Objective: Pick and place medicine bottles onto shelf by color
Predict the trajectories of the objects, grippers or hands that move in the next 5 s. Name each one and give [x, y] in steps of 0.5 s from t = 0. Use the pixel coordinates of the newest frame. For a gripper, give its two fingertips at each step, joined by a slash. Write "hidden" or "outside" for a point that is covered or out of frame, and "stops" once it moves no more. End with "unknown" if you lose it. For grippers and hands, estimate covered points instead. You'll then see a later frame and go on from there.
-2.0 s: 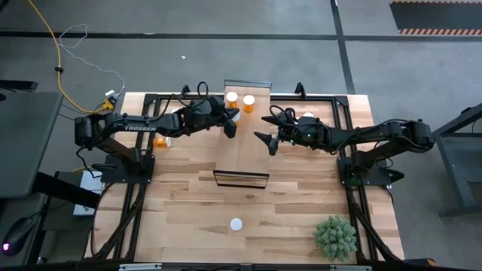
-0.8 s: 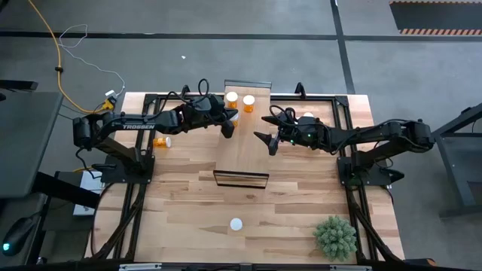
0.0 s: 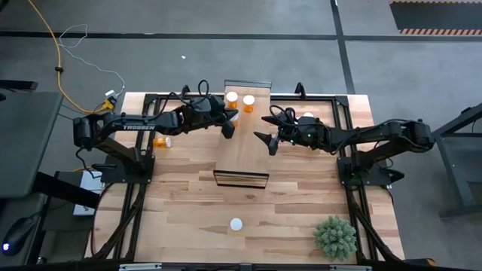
robot's left gripper: [237, 112]/[237, 112] [237, 110]/[237, 110] [238, 115]/[238, 115] [238, 114]/[238, 114] [240, 113]/[240, 113] [242, 116]/[242, 116] [240, 115]/[240, 115] [240, 114]/[240, 114] [237, 106]/[237, 106] [215, 126]/[215, 126] [206, 130]/[206, 130]
robot's right gripper: [254, 132]/[261, 119] [254, 132]/[261, 119] [254, 132]/[261, 119] [254, 132]/[261, 119] [254, 132]/[261, 119] [254, 132]/[261, 119] [254, 132]/[261, 119] [254, 132]/[261, 119] [254, 132]/[261, 119] [254, 133]/[261, 119] [264, 128]/[275, 117]

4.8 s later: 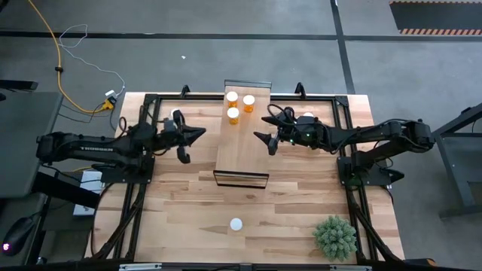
orange pill bottle with white cap: hidden [311, 137] [311, 137] [311, 137] [310, 136] [300, 132] [288, 127] [258, 117] [248, 115] stops
robot's right gripper: [254, 132]/[261, 119] [293, 134]/[307, 125] [309, 137]/[325, 133] [306, 136]/[321, 133] [308, 138]/[318, 135] [309, 139]/[318, 136] [285, 129]/[293, 123] [257, 118]/[264, 110] [248, 118]/[255, 110] [248, 121]/[255, 113] [247, 123]/[254, 113]

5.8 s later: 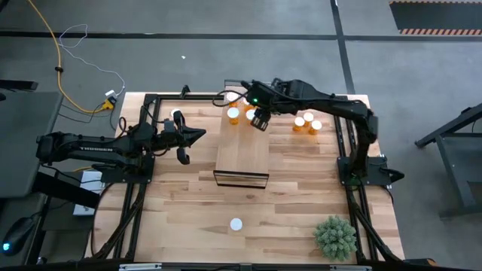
robot's left gripper: [206, 131]/[206, 131] [206, 131]/[206, 131] [203, 121]/[204, 123] [179, 104]/[191, 111] [171, 106]/[185, 109] [169, 112]/[182, 113] [170, 112]/[183, 113] [175, 112]/[185, 112] [180, 112]/[189, 113] [186, 110]/[195, 111] [189, 98]/[197, 101]
robot's right gripper: [260, 110]/[265, 102] [292, 113]/[294, 111] [294, 117]/[298, 114] stops

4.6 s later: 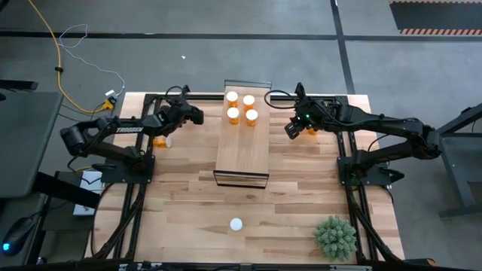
orange pill bottle with white cap: hidden hidden [212, 132] [233, 140] [233, 136] stops
robot's left gripper: [186, 108]/[195, 110] [189, 98]/[197, 101] [215, 124]/[219, 134] [235, 133]/[238, 144] [235, 127]/[238, 139] [229, 115]/[234, 129] [214, 123]/[218, 137] [209, 131]/[213, 143] stops
robot's right gripper: [291, 119]/[296, 115] [291, 119]/[296, 115] [291, 119]/[296, 115] [291, 119]/[296, 116] [291, 120]/[296, 116] [291, 120]/[296, 116] [303, 124]/[309, 120] [310, 127]/[319, 123] [312, 127]/[325, 121] [311, 130]/[322, 124] [311, 130]/[321, 124]

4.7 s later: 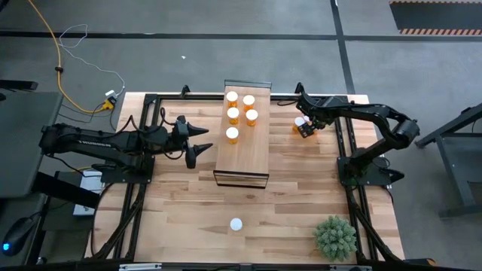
orange pill bottle with white cap: [315, 127] [314, 128] [314, 128] [295, 129] [273, 133] [261, 133] [249, 133] stops
robot's right gripper: [310, 131]/[322, 124] [312, 129]/[320, 125] [314, 134]/[322, 129] [291, 136]/[298, 130] [260, 137]/[266, 128] [246, 136]/[251, 126] [245, 137]/[251, 128] [244, 138]/[250, 129] [243, 138]/[249, 128] [243, 135]/[252, 120] [259, 134]/[268, 118]

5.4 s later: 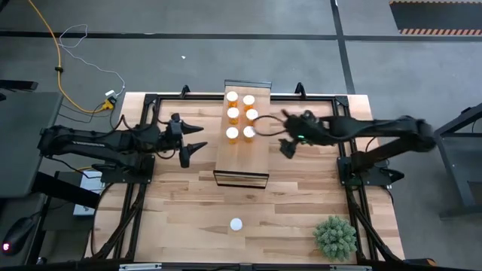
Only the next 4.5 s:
robot's right gripper: [279, 140]/[289, 126] [280, 137]/[286, 124] [286, 122]/[298, 115] [301, 112]/[316, 113] [301, 113]/[315, 116] [303, 114]/[317, 117] [306, 115]/[320, 117] [304, 117]/[318, 119] stops

